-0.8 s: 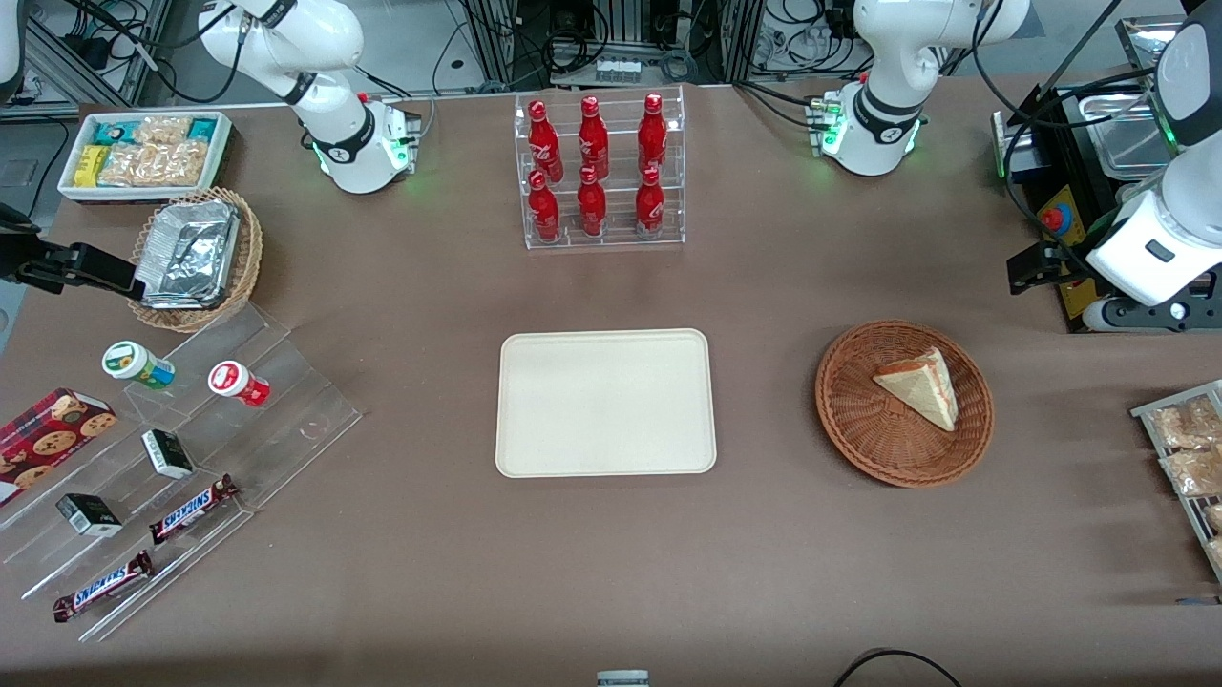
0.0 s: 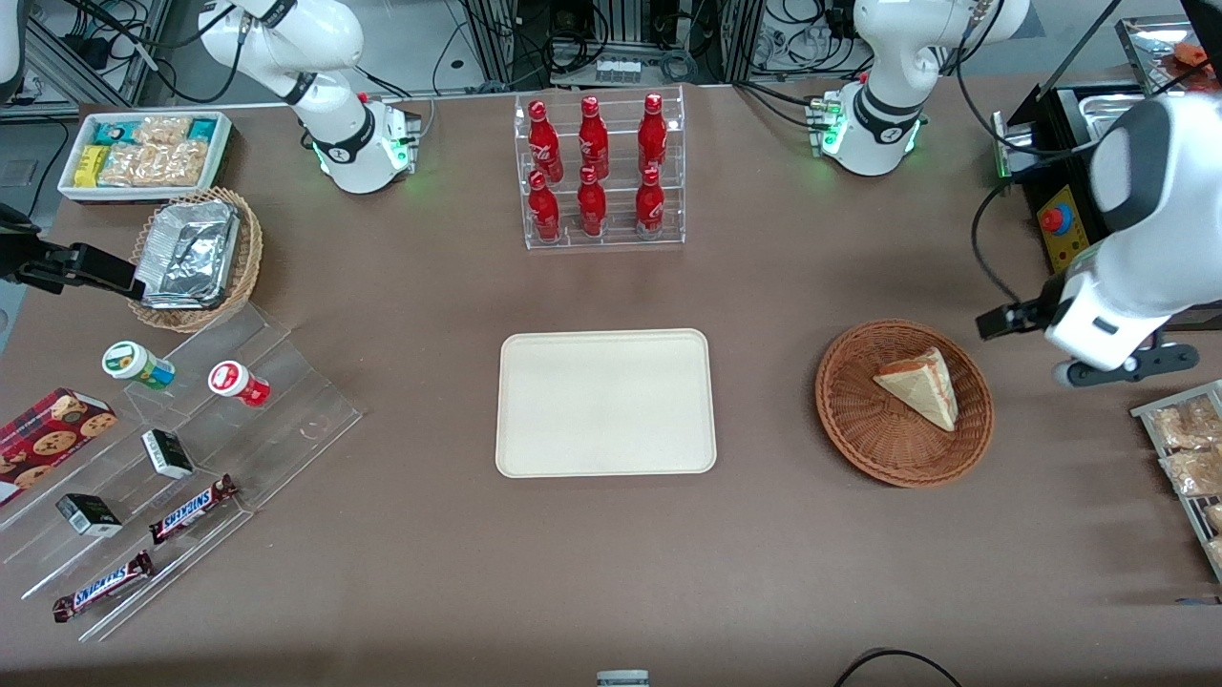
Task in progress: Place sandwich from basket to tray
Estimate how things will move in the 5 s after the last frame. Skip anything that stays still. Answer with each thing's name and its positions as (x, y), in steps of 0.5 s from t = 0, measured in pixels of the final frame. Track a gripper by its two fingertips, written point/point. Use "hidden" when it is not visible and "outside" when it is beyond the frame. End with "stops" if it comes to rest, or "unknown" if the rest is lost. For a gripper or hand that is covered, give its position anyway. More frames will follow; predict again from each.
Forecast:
triangular sandwich: (922, 385) (922, 385) (922, 385) (922, 385) (913, 380) (896, 371) (833, 351) (729, 358) (638, 375) (611, 393) (607, 393)
gripper: (987, 332)/(1055, 319) (942, 379)/(984, 346) (926, 383)/(958, 346) (914, 388)/(941, 352) (923, 384)/(933, 370) (894, 357)/(902, 350) (834, 331)/(844, 324) (721, 320)/(731, 316) (622, 355)/(632, 353) (607, 371)/(617, 370) (592, 379)/(618, 378)

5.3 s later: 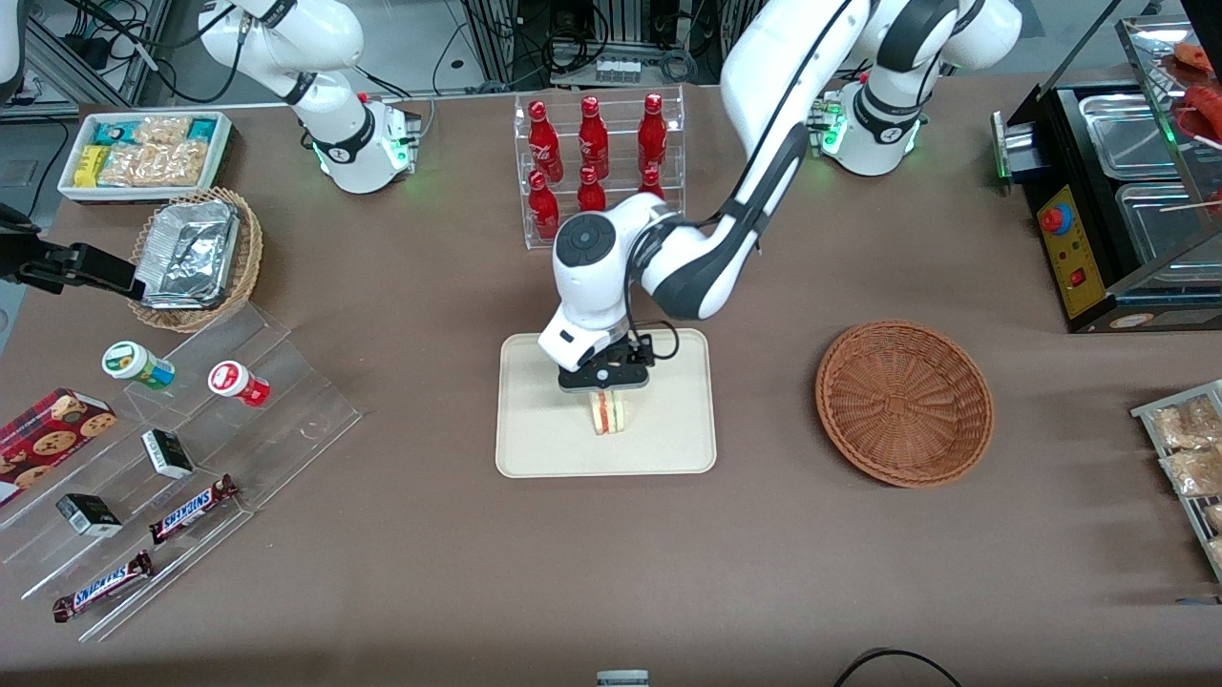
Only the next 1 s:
gripper: (585, 379)/(633, 375) (665, 353)/(729, 335) (829, 297)/(902, 274)

